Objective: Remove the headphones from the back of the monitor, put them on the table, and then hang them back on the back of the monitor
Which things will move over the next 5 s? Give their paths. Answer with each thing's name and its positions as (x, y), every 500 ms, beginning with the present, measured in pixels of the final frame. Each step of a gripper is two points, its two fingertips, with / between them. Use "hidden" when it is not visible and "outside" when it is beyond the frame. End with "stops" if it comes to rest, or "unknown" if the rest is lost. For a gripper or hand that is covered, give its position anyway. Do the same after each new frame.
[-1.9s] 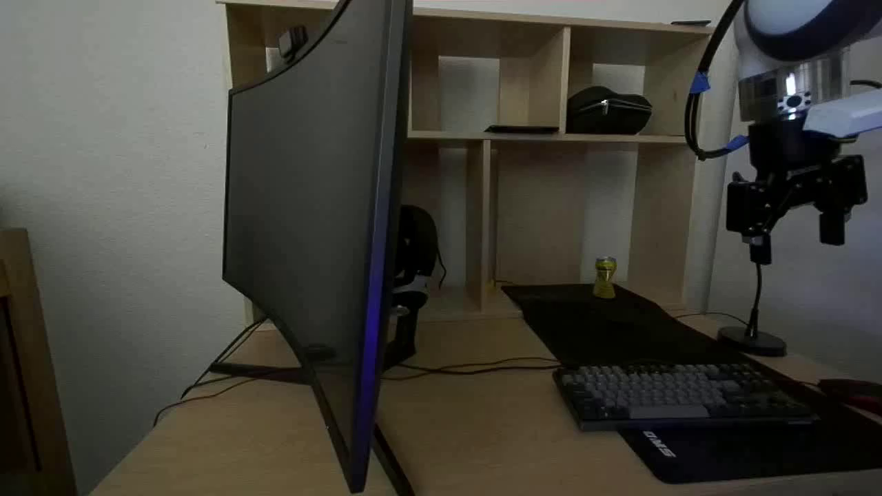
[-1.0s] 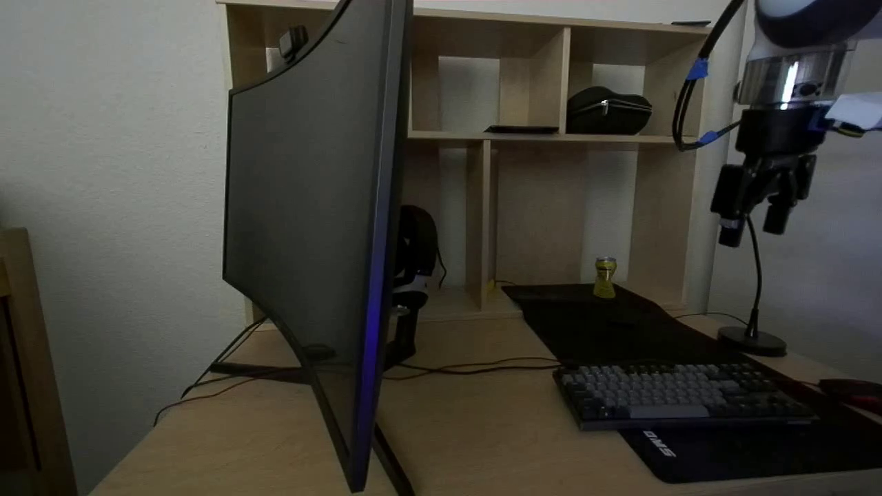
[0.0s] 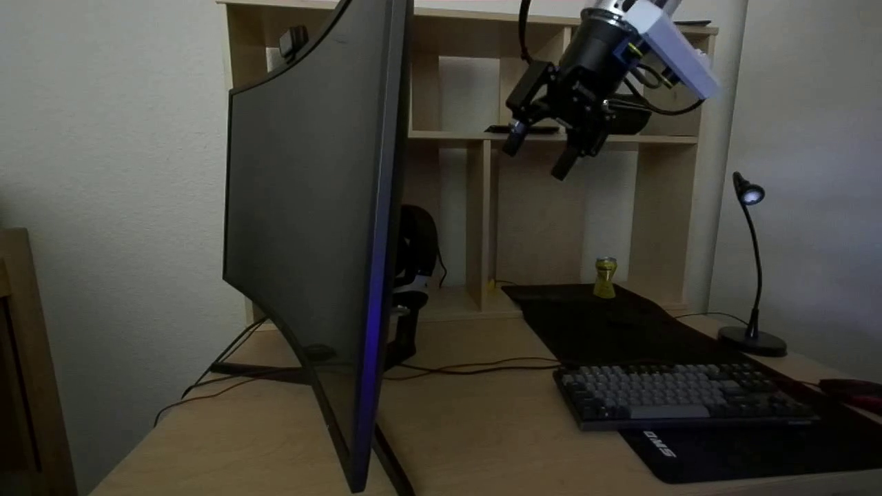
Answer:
black and white headphones: (409, 262) (409, 262) (409, 262) (407, 262) (405, 262) (404, 262) (404, 262) (408, 254) (424, 234) (444, 210) (463, 187)
gripper: (556, 175)/(513, 154) (519, 208)/(471, 191) (471, 224)/(424, 209) (463, 222)/(420, 212) (449, 229)/(412, 224) (440, 233)/(403, 225) (425, 248)/(397, 239) (419, 241)/(401, 235) (440, 204)/(421, 196) (458, 165)/(441, 154) (476, 150)/(462, 137)

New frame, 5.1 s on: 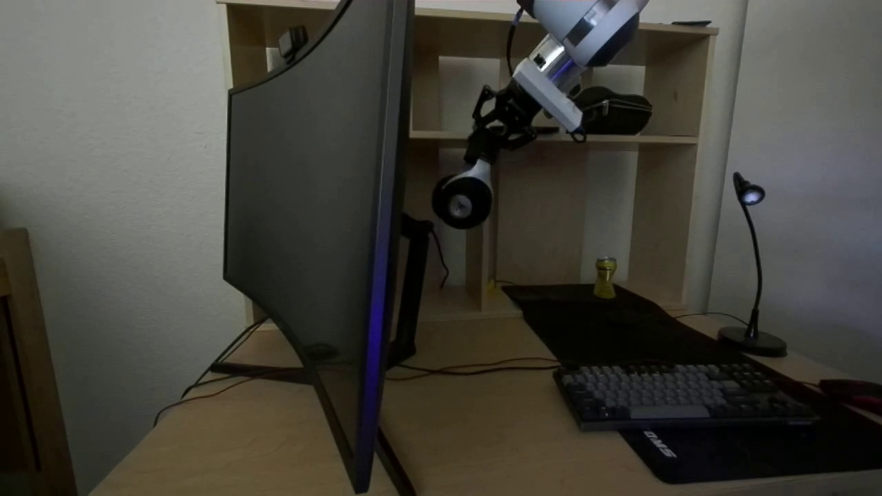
black and white headphones: (469, 180) (564, 225) (573, 293) (558, 303) (565, 314) (583, 327) (605, 335) stops
gripper: (487, 155)/(472, 142) (573, 192)/(554, 187) (583, 260)/(563, 255) (568, 272)/(551, 265) (574, 265)/(541, 254) (599, 213)/(556, 210) (548, 156)/(503, 140) (566, 167)/(519, 152) (641, 238)/(592, 230) (657, 256)/(607, 252) (689, 323)/(636, 318)

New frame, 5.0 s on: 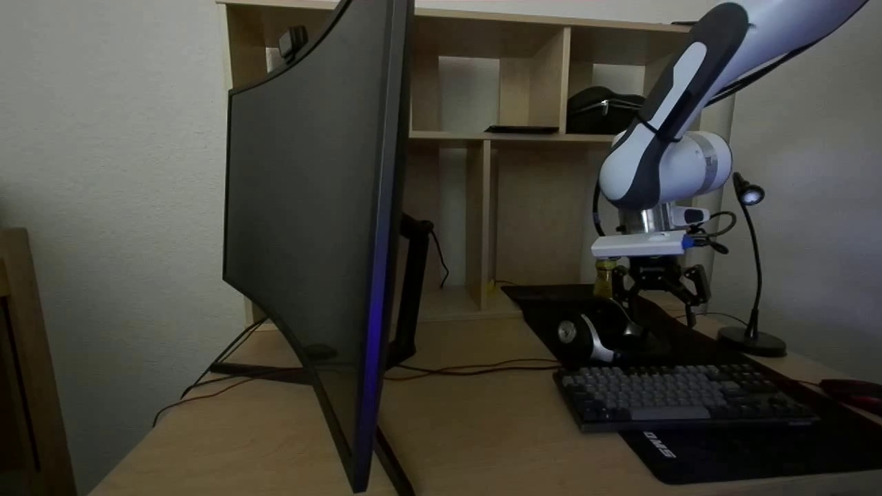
black and white headphones: (605, 335) (605, 335) (605, 335) (605, 335) (605, 335) (594, 320) (578, 301) (564, 280) (565, 237) (515, 203) (475, 194)
gripper: (689, 323)/(636, 318) (682, 335)/(632, 327) (676, 355)/(630, 341) (679, 358)/(633, 343) (676, 364)/(640, 351) (663, 360)/(647, 354) (636, 342)/(629, 339) (622, 276)/(614, 276) (626, 200)/(617, 203) (586, 187)/(577, 190) (521, 147)/(513, 150)

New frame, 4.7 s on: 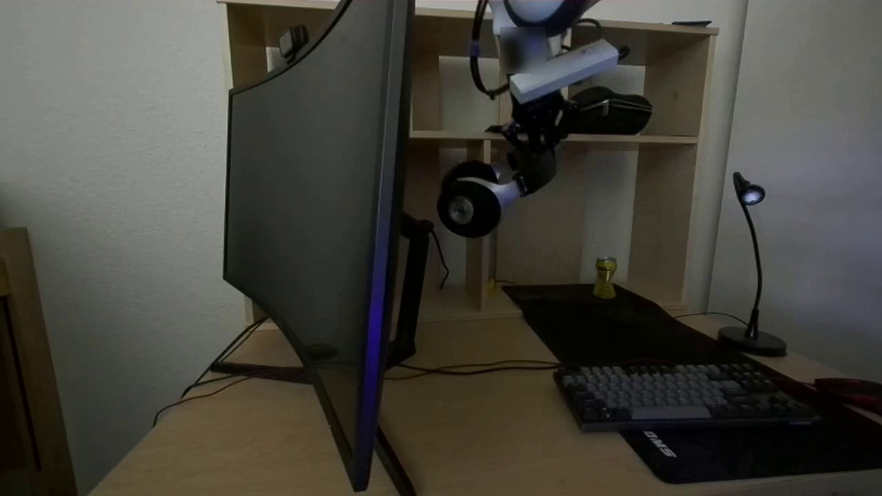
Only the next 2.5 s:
black and white headphones: (492, 193) (466, 195) (440, 197) (420, 206) (409, 230) (401, 249)
gripper: (550, 164)/(542, 167) (518, 150)/(511, 153) (469, 146)/(463, 150) (456, 163)/(450, 168) (423, 212)/(417, 216) (424, 207)/(409, 214)

